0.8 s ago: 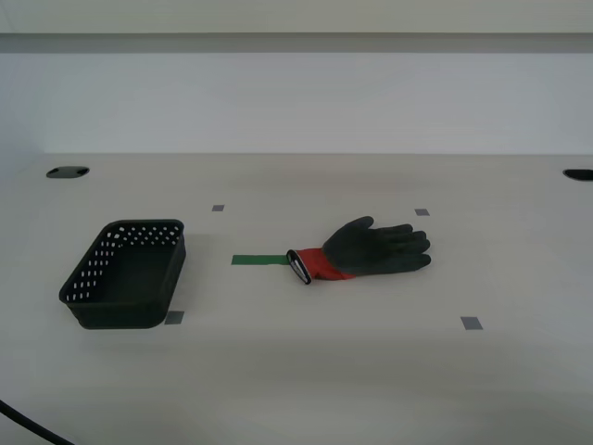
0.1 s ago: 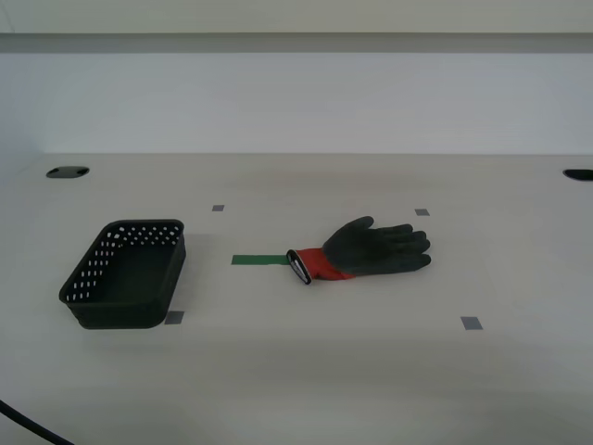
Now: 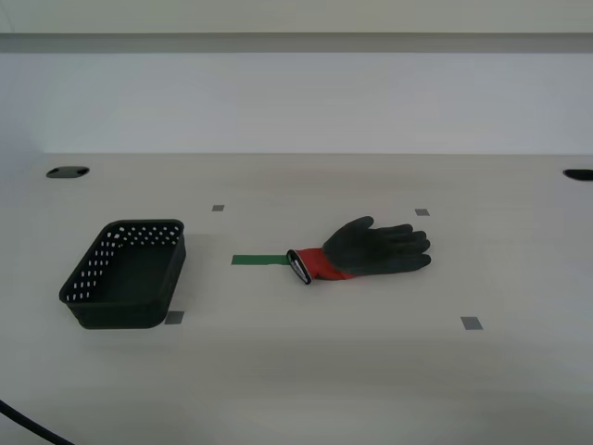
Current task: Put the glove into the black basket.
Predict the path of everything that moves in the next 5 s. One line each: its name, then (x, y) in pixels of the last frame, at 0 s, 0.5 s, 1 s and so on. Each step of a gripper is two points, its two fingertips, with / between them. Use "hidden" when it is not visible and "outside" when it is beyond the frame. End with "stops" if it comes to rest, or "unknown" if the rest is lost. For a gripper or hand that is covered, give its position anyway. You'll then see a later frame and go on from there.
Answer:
black glove with red cuff: (360, 251) (360, 251) (360, 251) (360, 251) (360, 251) (360, 251) (360, 251) (360, 251) (366, 249) (372, 246) (377, 245)
robot's left gripper: outside outside outside (317, 7)/(317, 7) (355, 123)/(355, 123) (315, 218)/(315, 218) (292, 243)/(304, 247) (284, 254)/(314, 259) (286, 284)/(316, 285) (302, 266)/(332, 266) (319, 258)/(319, 258)

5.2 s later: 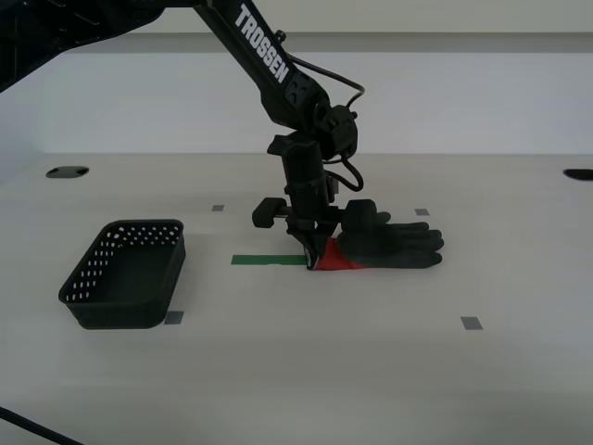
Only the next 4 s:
black glove with red cuff: (378, 245) (375, 234) (367, 217) (317, 148) (185, 122) (123, 189) (126, 230) (138, 253) (137, 252)
robot's left gripper: (319, 258)/(319, 258) (322, 231)/(322, 231) (317, 193)/(317, 193) (296, 103)/(297, 103) outside (72, 153)/(73, 154) (90, 208)/(91, 208) (50, 161)/(86, 171) (59, 145)/(89, 153)

